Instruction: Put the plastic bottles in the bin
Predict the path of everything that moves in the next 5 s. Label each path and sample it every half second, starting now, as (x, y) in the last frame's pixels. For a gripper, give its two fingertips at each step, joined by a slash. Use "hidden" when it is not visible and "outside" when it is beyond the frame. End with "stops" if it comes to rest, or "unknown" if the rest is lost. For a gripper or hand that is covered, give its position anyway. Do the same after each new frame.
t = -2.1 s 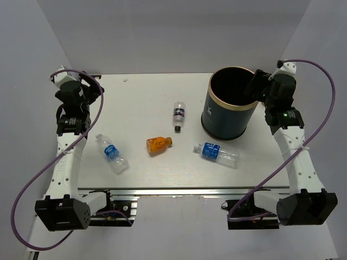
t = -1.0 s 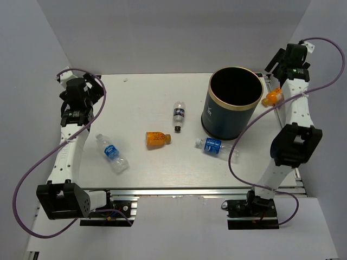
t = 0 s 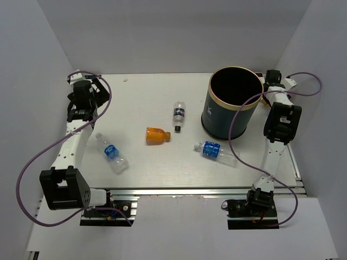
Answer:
orange juice bottle: (273, 99) (273, 99) (263, 37) hidden (231, 101) hidden hidden hidden (222, 103) stops
clear bottle with light blue label: (113, 154) (113, 154) (113, 154) (113, 154) (113, 154) (115, 124) (175, 56) (225, 66) (233, 92) (228, 94) hidden
robot's left gripper: (89, 102)/(105, 93) (90, 104)/(106, 94) (90, 115)/(103, 101) (94, 149)/(104, 133) (104, 155)/(113, 142) (109, 129)/(115, 121) (173, 51)/(182, 50) (225, 59)/(234, 61) (221, 58)/(239, 62) (155, 75)/(172, 70) (121, 125)/(136, 114)
robot's right gripper: (267, 97)/(276, 107) (267, 97)/(274, 103) (253, 47)/(266, 49) (227, 83)/(244, 81) (230, 87)/(248, 82) (241, 90)/(260, 92) (286, 101)/(303, 117) (276, 107)/(293, 120) (255, 107)/(275, 111) (215, 123)/(229, 113) (195, 151)/(207, 139)

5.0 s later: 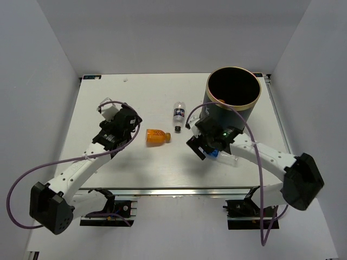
clear bottle with dark blue label: (217, 154) (217, 155) (202, 138) (238, 72) (239, 77) (230, 94) stops
orange bottle with gold cap: (157, 136) (157, 136) (157, 136) (157, 136) (157, 138) (156, 140) (162, 149) (163, 151) (164, 149) (166, 148) (177, 119)
robot's left gripper: (119, 127)/(134, 115) (117, 131)/(131, 119) (117, 133)/(131, 120) (124, 134)/(138, 123) (134, 136)/(148, 126) (144, 144)/(155, 132) (150, 145)/(161, 133) (145, 140)/(158, 128) (149, 153)/(163, 142) (157, 150)/(170, 140) (162, 124)/(174, 118)
robot's right gripper: (199, 153)/(211, 141) (212, 161)/(220, 149) (191, 139)/(197, 130) (237, 62)/(251, 61) (226, 72)/(247, 71) (252, 69)/(274, 72) (266, 74)/(288, 79) (260, 76)/(282, 79) (258, 76)/(279, 80) (256, 79)/(277, 82) (265, 80)/(286, 85)

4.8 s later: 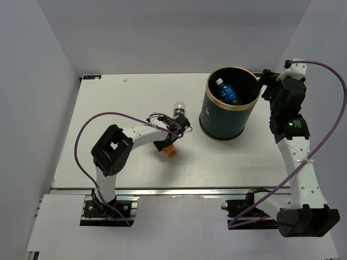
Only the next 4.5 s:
orange bottle with gold cap: (168, 147) (188, 83) (228, 92) hidden hidden hidden hidden hidden hidden hidden
small clear bottle with black cap: (179, 116) (179, 116) (179, 116) (179, 116) (179, 116) (179, 115) (182, 97) (216, 65) (236, 86) (237, 103)
robot's left gripper: (159, 146)/(168, 139) (182, 77)/(195, 75) (221, 70)/(238, 74) (198, 63)/(217, 66) (162, 87)/(180, 87) (169, 111)/(185, 112) (175, 103)/(185, 103) (205, 36)/(216, 38) (226, 70)/(242, 74) (192, 62)/(212, 63)
robot's right gripper: (260, 80)/(281, 84) (270, 80)/(292, 87) (269, 82)/(291, 88) (250, 79)/(272, 76) (223, 83)/(242, 76) (258, 78)/(281, 80) (285, 82)/(308, 90) (283, 83)/(305, 90) (282, 84)/(304, 91) (279, 85)/(300, 92)

